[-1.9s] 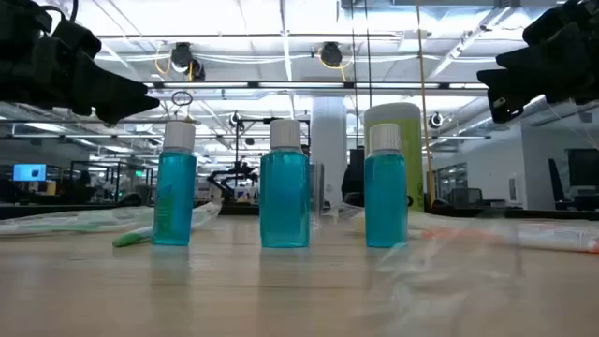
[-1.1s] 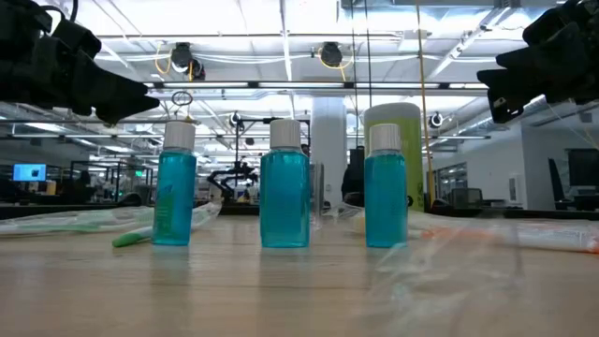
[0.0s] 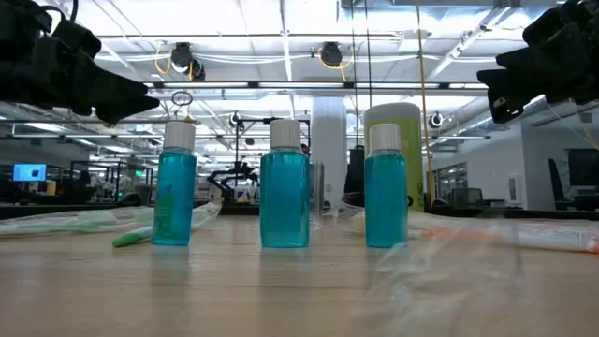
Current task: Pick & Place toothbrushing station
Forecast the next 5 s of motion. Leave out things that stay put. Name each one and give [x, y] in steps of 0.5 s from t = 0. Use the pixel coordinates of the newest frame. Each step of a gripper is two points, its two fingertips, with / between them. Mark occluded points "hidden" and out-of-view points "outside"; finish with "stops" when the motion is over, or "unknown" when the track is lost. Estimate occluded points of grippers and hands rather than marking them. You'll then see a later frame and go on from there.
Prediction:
robot's right gripper: [498, 63]/[484, 74] [498, 63]/[484, 74] [498, 63]/[484, 74] [498, 63]/[484, 74] [498, 63]/[484, 74] [498, 63]/[484, 74] [498, 63]/[484, 74] [499, 19]/[485, 34] outside/[487, 10] [456, 70]/[446, 87] [423, 192]/[420, 190]

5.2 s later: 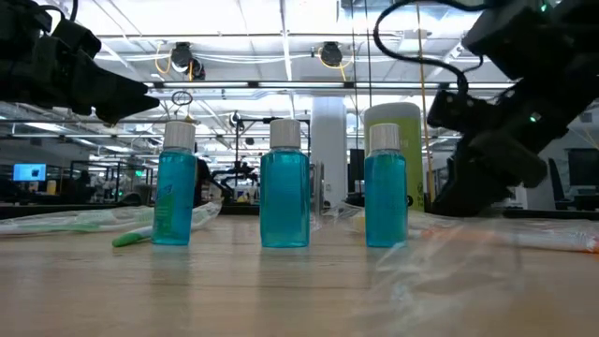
wrapped orange toothbrush: [505, 227] [505, 227] [506, 227] [508, 227] [510, 220] [503, 189] [469, 153] [407, 113] [381, 91] [339, 91] [306, 98]
robot's right gripper: [431, 225]/[430, 220] [433, 233]/[433, 229] [433, 231]/[433, 230] [432, 230]/[432, 229] [430, 224]/[430, 223] [413, 181]/[413, 181] [371, 119]/[371, 119] [348, 79]/[349, 80] [339, 51]/[339, 51] [321, 52]/[321, 52] [277, 53]/[277, 53]

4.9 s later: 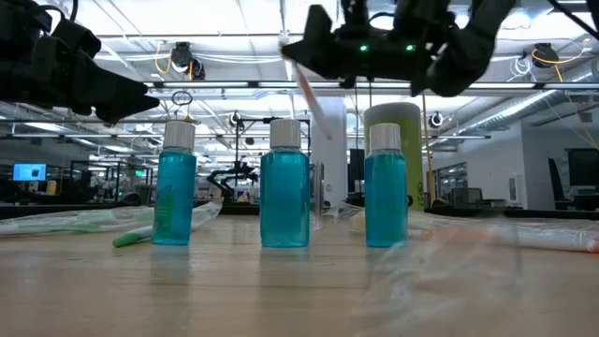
wrapped orange toothbrush: [308, 91] [300, 117] [293, 143] [285, 168] [287, 176] stops
robot's right gripper: [285, 50]/[285, 50] [267, 88]/[267, 88] [263, 115]/[263, 115] [260, 118]/[265, 119] [255, 113]/[264, 115] [268, 118]/[279, 114] [270, 89]/[278, 92] [349, 89]/[351, 95] [422, 177]/[422, 182] [415, 198]/[414, 200] [408, 210]/[409, 206]

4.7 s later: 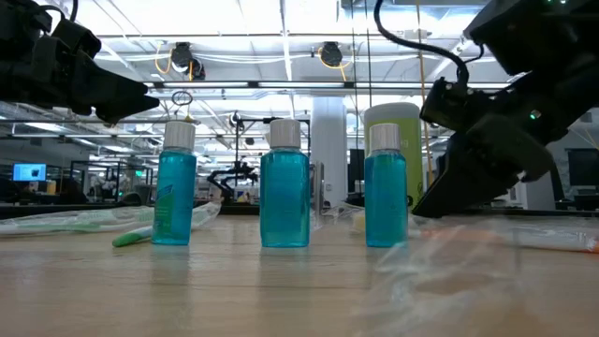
robot's right gripper: [416, 221]/[414, 219] [398, 189]/[401, 186] [413, 212]/[415, 210] [418, 216]/[421, 212] [419, 228]/[424, 224] [415, 229]/[418, 226] [425, 240]/[425, 239] [419, 237]/[419, 232] [395, 217]/[397, 213] [391, 219]/[394, 215] [391, 230]/[394, 224]

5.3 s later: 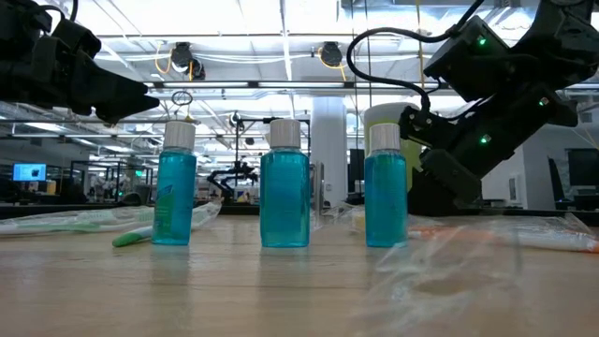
wrapped orange toothbrush: [466, 226] [466, 226] [466, 226] [451, 194] [423, 175] [395, 150] [376, 127] [363, 101] [323, 97] [295, 113] [291, 136]
robot's right gripper: [394, 231]/[396, 227] [395, 231]/[396, 228] [394, 225]/[395, 223] [370, 177]/[371, 177] [345, 140]/[347, 141] [334, 113]/[336, 114] [332, 93]/[335, 95] [332, 64]/[334, 67] [299, 53]/[301, 55] [274, 64]/[277, 67] [274, 94]/[277, 96]

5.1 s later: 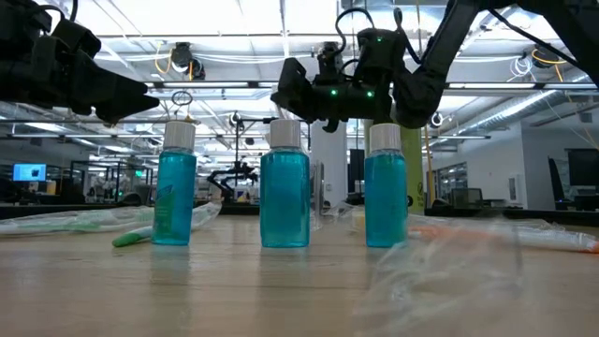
wrapped orange toothbrush: [291, 140] [290, 150] [288, 159] [288, 165] [288, 172] stops
robot's right gripper: [275, 97]/[277, 99] [270, 108]/[273, 109] [268, 118]/[271, 120] [268, 127]/[271, 129] [268, 138]/[271, 139] [268, 140]/[271, 141] [262, 130]/[270, 134] [261, 104]/[273, 111] [331, 133]/[335, 136] [333, 182]/[339, 180] [331, 190]/[338, 186]

